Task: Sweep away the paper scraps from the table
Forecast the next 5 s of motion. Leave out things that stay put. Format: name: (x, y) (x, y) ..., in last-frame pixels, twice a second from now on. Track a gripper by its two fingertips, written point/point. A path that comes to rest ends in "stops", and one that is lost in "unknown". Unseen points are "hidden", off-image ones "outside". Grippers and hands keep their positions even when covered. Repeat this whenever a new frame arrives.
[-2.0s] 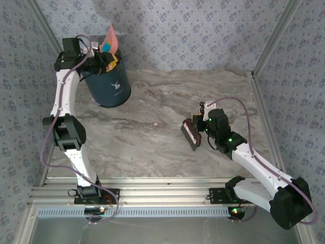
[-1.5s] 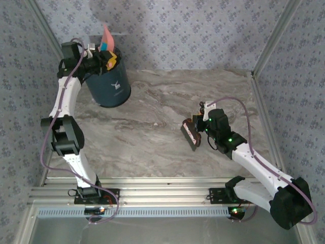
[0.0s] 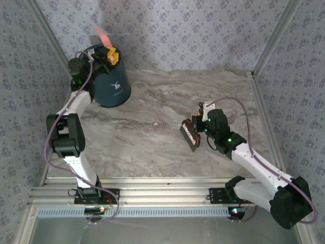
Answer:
pink dustpan: (106, 42) (114, 48) (129, 64) (146, 84) (159, 102) (166, 115) (167, 119) (166, 120) stops
brown hand brush: (192, 131) (193, 131) (194, 131) (197, 130) (200, 130) (202, 130) (203, 131) (203, 132) (203, 132) (203, 129) (202, 124)
robot's left gripper: (117, 53)/(115, 49) (124, 64)/(124, 60) (132, 83)/(134, 80) (142, 105)/(146, 105) (148, 120)/(152, 121) (153, 126)/(157, 128) (153, 131)/(157, 133) (153, 132)/(156, 134) (152, 133)/(156, 135) (147, 134)/(154, 138) (144, 128)/(152, 132)
robot's right gripper: (194, 116)/(198, 115) (194, 116)/(198, 115) (195, 117)/(199, 116) (198, 116)/(202, 116) (202, 116)/(206, 116) (204, 116)/(208, 116) (204, 117)/(208, 117) (204, 118)/(209, 118) (204, 118)/(209, 118) (204, 117)/(208, 117) (200, 111)/(205, 110)

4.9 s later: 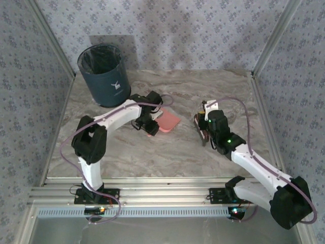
brown hand brush: (203, 126) (201, 118) (189, 115) (175, 116) (171, 120) (170, 122) (170, 122) (171, 121) (173, 117) stops
robot's left gripper: (145, 128)/(153, 133) (136, 127)/(144, 132) (125, 130)/(134, 133) (126, 129)/(135, 132) (126, 130)/(135, 132) (126, 130)/(135, 133) (126, 131)/(135, 134) (126, 131)/(135, 134) (125, 131)/(134, 134) (125, 131)/(134, 134) (117, 121)/(127, 122)
robot's right gripper: (201, 112)/(205, 112) (192, 103)/(196, 102) (176, 105)/(179, 103) (164, 113)/(166, 110) (158, 120)/(161, 117) (156, 131)/(159, 124) (156, 135)/(161, 127) (156, 137)/(162, 126) (157, 140)/(165, 128) (156, 137)/(166, 124) (164, 122)/(180, 112)

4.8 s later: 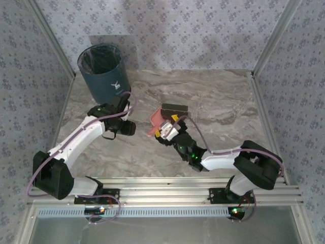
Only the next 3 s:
robot's left gripper: (122, 129)/(132, 131) (109, 116)/(121, 117) (95, 116)/(107, 116) (90, 118)/(101, 116) (92, 121)/(104, 119) (94, 119)/(105, 117) (93, 117)/(110, 116)
robot's right gripper: (158, 128)/(172, 117) (179, 115)/(197, 109) (213, 114)/(232, 113) (225, 117)/(243, 120) (222, 117)/(240, 119) (219, 118)/(236, 119) (220, 114)/(238, 115)

